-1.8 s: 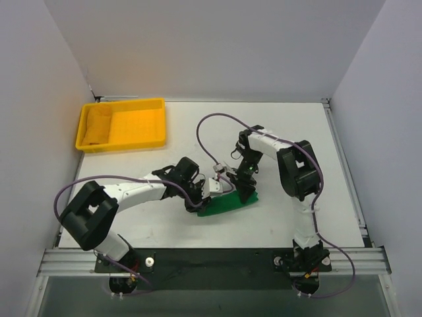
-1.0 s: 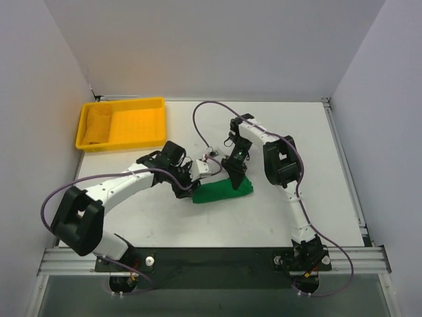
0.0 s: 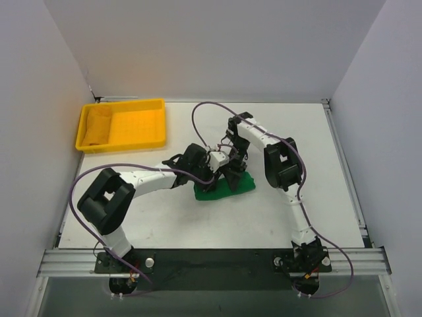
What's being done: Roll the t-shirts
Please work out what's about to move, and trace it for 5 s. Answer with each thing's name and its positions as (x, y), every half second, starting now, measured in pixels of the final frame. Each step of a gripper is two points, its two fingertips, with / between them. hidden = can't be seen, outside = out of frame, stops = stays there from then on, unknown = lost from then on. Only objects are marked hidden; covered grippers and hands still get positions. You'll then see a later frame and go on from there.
green t-shirt: (225, 186) (227, 186) (228, 186) (230, 187) (229, 188) (226, 188) (225, 190) (223, 192) (224, 193) (213, 173) (199, 154)
robot's left gripper: (211, 181)/(216, 187) (212, 181)/(217, 187) (213, 181)/(217, 188) (214, 182)/(218, 189) (219, 151)/(228, 163) (209, 172)/(218, 179) (211, 183)/(220, 185) (218, 191)/(226, 190) (222, 195)/(226, 193) (211, 176)/(215, 176) (193, 149)/(197, 150)
robot's right gripper: (232, 192)/(237, 184) (261, 163)/(274, 151) (252, 170)/(253, 170) (246, 181)/(247, 181) (248, 177)/(249, 178) (239, 176)/(241, 176) (234, 175)/(235, 175) (232, 175)/(233, 175) (232, 174)/(233, 174) (267, 136)/(277, 137) (267, 152)/(277, 154)

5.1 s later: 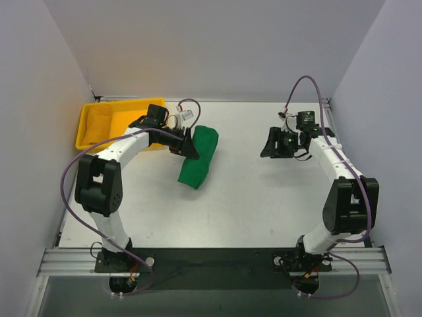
green t-shirt: (199, 157) (196, 168) (192, 178) (197, 187) (205, 197) (213, 206) (216, 208) (217, 208) (221, 209) (226, 210) (228, 210)
robot's left gripper: (195, 155)/(199, 157) (198, 166)/(203, 168) (186, 168)/(191, 173) (196, 197)/(201, 203) (200, 213)/(207, 217) (210, 210)/(216, 211) (213, 209)/(218, 208) (213, 210)/(216, 208) (207, 200)/(213, 197) (179, 165)/(190, 170) (169, 155)/(181, 163)
robot's right gripper: (261, 156)/(270, 157) (244, 169)/(251, 170) (241, 165)/(248, 167) (251, 173)/(258, 176) (250, 182)/(257, 185) (242, 203)/(246, 190) (236, 218)/(229, 203) (228, 210)/(220, 198) (224, 195)/(222, 192) (235, 205)/(232, 201) (235, 204)/(233, 200)

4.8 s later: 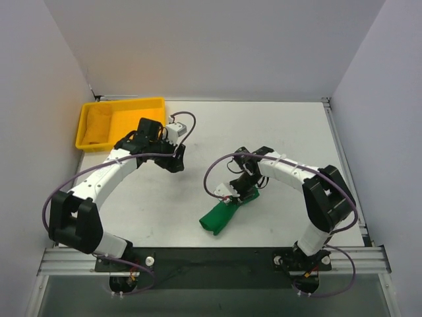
green t-shirt: (228, 210) (229, 210) (230, 209) (231, 209) (234, 209) (238, 209) (236, 208) (229, 203) (223, 200) (229, 202) (232, 202)
robot's left gripper: (172, 161)/(184, 168) (179, 177)/(192, 182) (204, 198)/(213, 205) (206, 196)/(214, 207) (218, 201)/(225, 214) (224, 199)/(231, 213) (214, 202)/(221, 214) (210, 191)/(218, 210) (201, 179)/(210, 200) (211, 188)/(216, 210) (220, 188)/(224, 210)
robot's right gripper: (236, 204)/(233, 200) (236, 203)/(233, 200) (236, 205)/(234, 202) (237, 205)/(235, 202) (238, 206)/(236, 202) (244, 208)/(243, 204) (242, 206)/(241, 202) (232, 200)/(231, 195) (228, 195)/(228, 190) (230, 198)/(230, 193) (234, 198)/(234, 194)

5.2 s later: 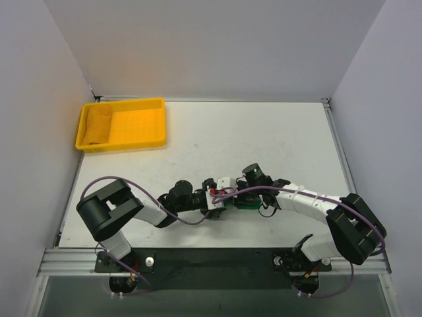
green t-shirt: (233, 202) (238, 196) (242, 197) (246, 199) (250, 201) (249, 202) (244, 203) (242, 205) (245, 205) (245, 205) (249, 203)
robot's left gripper: (223, 188)/(226, 209) (231, 186)/(233, 200) (234, 188)/(236, 197) (243, 188)/(244, 198) (235, 180)/(239, 201) (234, 185)/(234, 206) (230, 177)/(230, 199) (237, 188)/(235, 208) (243, 190)/(241, 210) (247, 191)/(244, 210) (251, 197)/(249, 207)
robot's right gripper: (235, 198)/(235, 193) (244, 195)/(245, 191) (248, 197)/(250, 189) (260, 207)/(269, 188) (267, 195)/(284, 182) (273, 174)/(292, 167) (272, 194)/(286, 183) (274, 199)/(288, 188) (276, 200)/(290, 190) (278, 198)/(293, 189) (282, 196)/(297, 188)

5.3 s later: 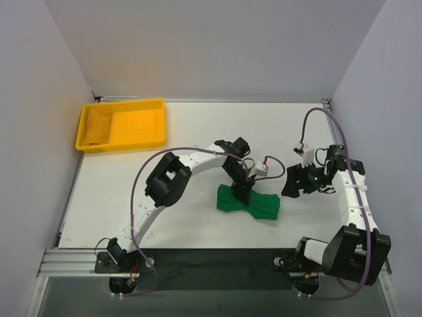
green t-shirt: (249, 202) (238, 193) (192, 138) (134, 115) (118, 116) (120, 119) (124, 119) (121, 120) (119, 121) (118, 122) (116, 123)
robot's left gripper: (250, 199)/(248, 206) (241, 202)/(242, 202) (198, 135)/(198, 133) (133, 116)/(132, 112) (110, 105)/(114, 102) (123, 127)/(126, 123) (124, 124)/(127, 121) (120, 123)/(124, 120) (115, 128)/(121, 124) (113, 129)/(119, 125) (112, 131)/(119, 127)
robot's right gripper: (282, 193)/(295, 186) (281, 191)/(292, 183) (281, 175)/(293, 172) (276, 174)/(288, 173) (275, 175)/(287, 174) (274, 182)/(287, 182) (274, 184)/(287, 183) (274, 181)/(288, 181) stops

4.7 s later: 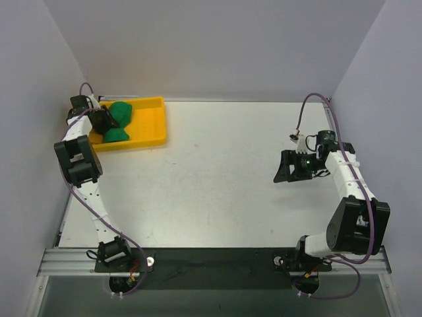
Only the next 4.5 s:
robot's left gripper: (113, 131)/(120, 127) (103, 133)/(119, 125) (97, 125)/(115, 119) (128, 128)/(134, 127) (124, 142)/(130, 141) (128, 120)/(135, 121) (132, 119)/(139, 119) (122, 116)/(129, 116) (125, 96)/(144, 99) (158, 104)/(176, 109)
robot's right gripper: (274, 181)/(288, 180) (274, 178)/(288, 178) (273, 173)/(287, 173) (273, 174)/(287, 174) (274, 176)/(287, 175) (274, 176)/(287, 175) (274, 176)/(288, 175) (275, 176)/(289, 175) (281, 162)/(303, 160) (273, 156)/(297, 150)

